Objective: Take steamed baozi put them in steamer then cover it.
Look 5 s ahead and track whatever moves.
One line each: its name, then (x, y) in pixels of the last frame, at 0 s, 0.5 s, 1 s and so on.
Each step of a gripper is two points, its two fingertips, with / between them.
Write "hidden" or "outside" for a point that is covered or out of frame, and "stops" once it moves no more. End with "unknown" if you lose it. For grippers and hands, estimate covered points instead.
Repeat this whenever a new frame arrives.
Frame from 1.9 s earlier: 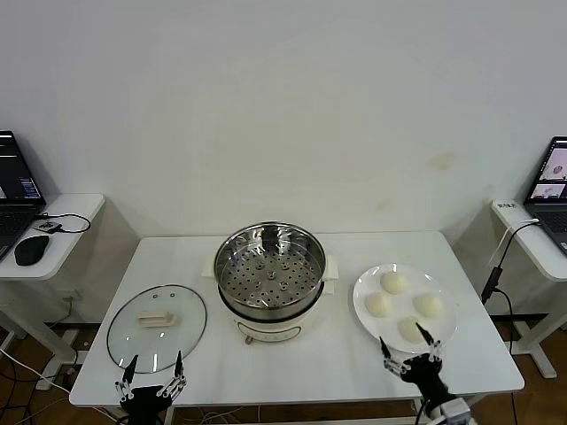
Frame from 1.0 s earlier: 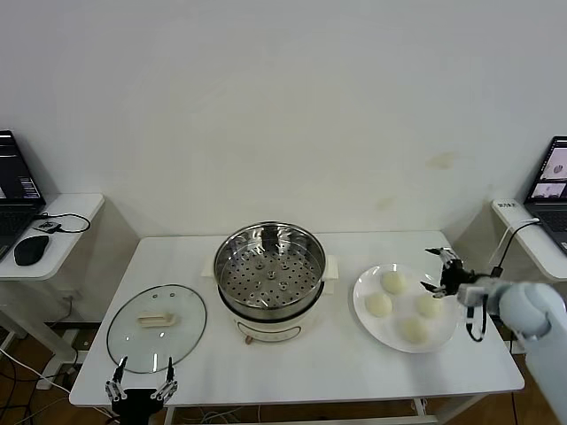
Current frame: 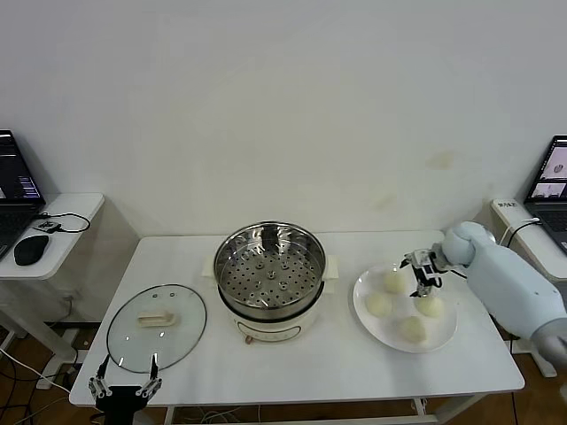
white baozi: (393, 282) (393, 282) (394, 280) (394, 265) (374, 230) (327, 236) (280, 241) (270, 245) stops
robot's left gripper: (108, 355)/(152, 356) (105, 352)/(149, 353) (102, 352)/(147, 353) (103, 350)/(148, 351) (102, 343)/(147, 344) (94, 343)/(139, 343) (90, 341)/(135, 341) (86, 340)/(132, 339) (85, 340)/(131, 339) (87, 338)/(133, 338) (92, 336)/(139, 337)
robot's right gripper: (400, 270)/(409, 297) (391, 271)/(399, 296) (393, 274)/(398, 291) (395, 253)/(401, 269) (351, 205)/(359, 222) (286, 218)/(298, 233) (264, 239)/(279, 250) (259, 246)/(276, 254) (261, 230)/(287, 246) (306, 216)/(326, 243) (374, 250)/(387, 281)

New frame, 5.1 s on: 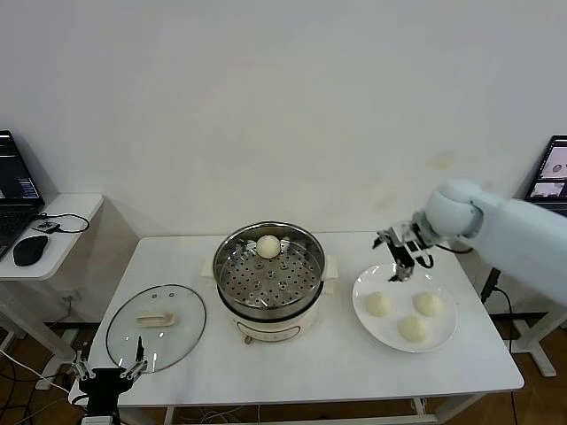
white baozi: (378, 305) (378, 305) (378, 305) (379, 297) (381, 279) (352, 245) (305, 238) (261, 256) (241, 266) stops
robot's left gripper: (92, 336)/(138, 337) (85, 339)/(131, 339) (80, 341)/(127, 341) (80, 341)/(127, 341) (85, 337)/(131, 338) (91, 330)/(137, 332) (84, 330)/(131, 331) (80, 331)/(127, 332) (80, 332)/(127, 333) (81, 334)/(128, 335) (92, 335)/(138, 337)
robot's right gripper: (381, 258)/(393, 290) (391, 285)/(401, 315) (377, 291)/(386, 319) (377, 295)/(384, 316) (383, 278)/(389, 298) (351, 223)/(356, 245) (281, 227)/(285, 250) (248, 250)/(250, 272) (245, 254)/(247, 282) (285, 233)/(295, 263) (369, 258)/(382, 290)

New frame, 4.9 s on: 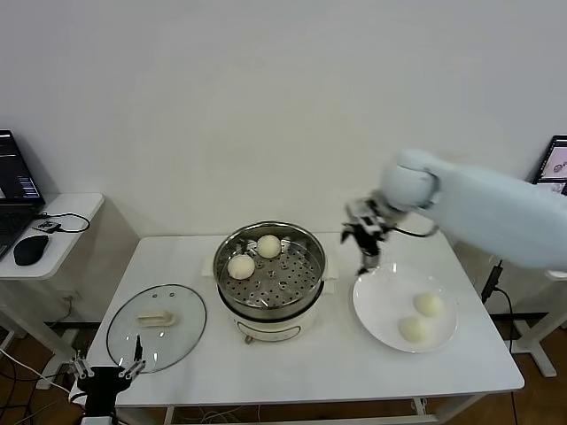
white baozi: (413, 329) (413, 329) (413, 329) (413, 328) (414, 323) (393, 289) (358, 235) (288, 242) (263, 272) (263, 287) (262, 288)
robot's left gripper: (90, 334)/(136, 336) (94, 339)/(140, 342) (90, 342)/(136, 344) (88, 343)/(134, 345) (87, 343)/(133, 345) (90, 338)/(136, 340) (86, 336)/(132, 339) (79, 337)/(125, 339) (75, 340)/(122, 340) stops
robot's right gripper: (353, 250)/(366, 282) (405, 293)/(419, 325) (416, 308)/(427, 340) (410, 315)/(419, 343) (411, 318)/(418, 338) (407, 284)/(413, 304) (352, 224)/(358, 245) (282, 236)/(294, 255) (257, 267)/(275, 281) (253, 281)/(278, 294) (259, 259)/(289, 279)

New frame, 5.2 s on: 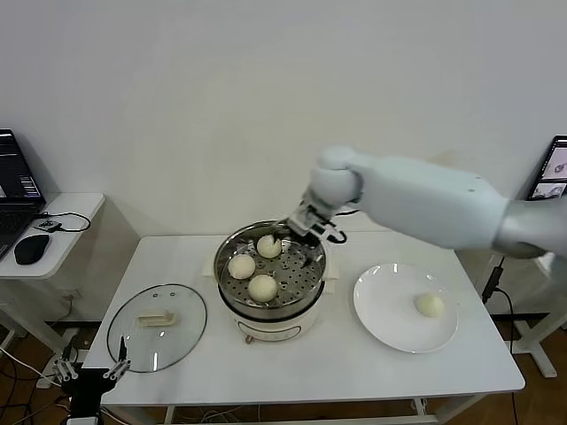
white baozi: (429, 305) (429, 305) (429, 305) (429, 304) (429, 303) (429, 300) (420, 283) (373, 227) (321, 235) (296, 260) (292, 265)
robot's left gripper: (73, 336)/(121, 337) (82, 333)/(128, 335) (82, 335)/(129, 337) (79, 336)/(126, 338) (77, 336)/(124, 337) (77, 337)/(124, 338) (82, 332)/(129, 334) (85, 328)/(131, 330) (81, 330)/(127, 331) stops
robot's right gripper: (280, 244)/(306, 269) (370, 245)/(385, 276) (426, 271)/(437, 303) (434, 285)/(443, 316) (430, 291)/(437, 319) (427, 295)/(432, 316) (428, 278)/(433, 299) (375, 217)/(379, 240) (306, 227)/(308, 251) (295, 255)/(296, 277) (296, 256)/(296, 279)

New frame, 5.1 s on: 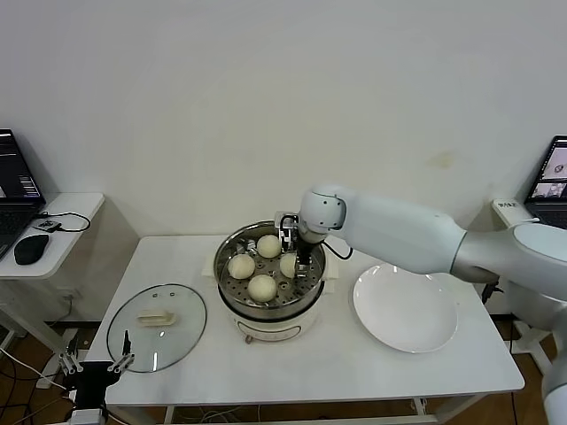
glass lid with cream handle: (157, 328) (157, 328) (157, 328) (157, 328) (157, 328) (157, 328) (157, 328) (157, 326) (158, 324) (155, 323) (150, 318)
robot's left gripper: (78, 329)/(125, 330) (81, 329)/(127, 330) (90, 331)/(135, 331) (92, 323)/(136, 328) (113, 311)/(137, 330) (134, 311)/(143, 332) (143, 298)/(149, 320) (147, 289)/(151, 311) (150, 292)/(152, 306) (151, 298)/(151, 300) (142, 291)/(143, 293)
robot's right gripper: (297, 253)/(297, 279) (298, 239)/(294, 270) (307, 226)/(291, 255) (366, 229)/(335, 248) (470, 281)/(430, 284) (528, 318)/(483, 314) (552, 339)/(504, 333) (557, 349)/(508, 342) (551, 352)/(503, 346) (546, 355)/(499, 350) (536, 351)/(490, 347)

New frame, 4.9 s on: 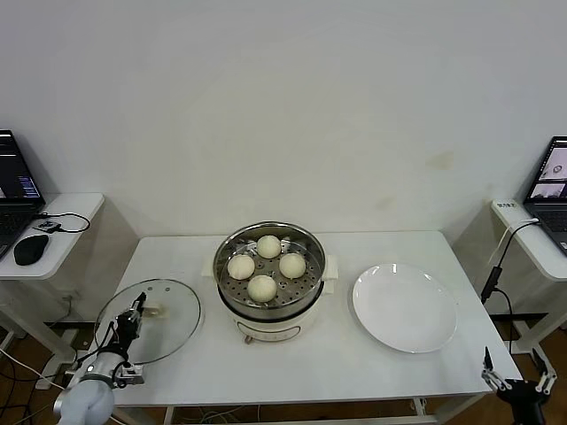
glass lid with cream handle: (148, 321) (159, 305) (169, 289) (188, 273) (232, 263) (258, 263) (267, 265) stops
robot's left gripper: (145, 294)/(146, 296) (122, 281)/(123, 283) (118, 258)/(120, 261) (169, 241)/(170, 243) (220, 227)/(221, 229) (250, 229)/(250, 232) (260, 231)/(261, 234) (264, 233)/(264, 235) (257, 226)/(260, 241) (224, 238)/(243, 263) (162, 297)/(202, 308)
robot's right gripper: (539, 353)/(492, 348) (519, 341)/(474, 340) (493, 333)/(451, 335) (466, 335)/(427, 340) (454, 337)/(416, 343) (450, 339)/(412, 346) (445, 342)/(408, 349) (442, 343)/(405, 350) (440, 344)/(403, 351) (437, 342)/(400, 350) (421, 340)/(385, 350)

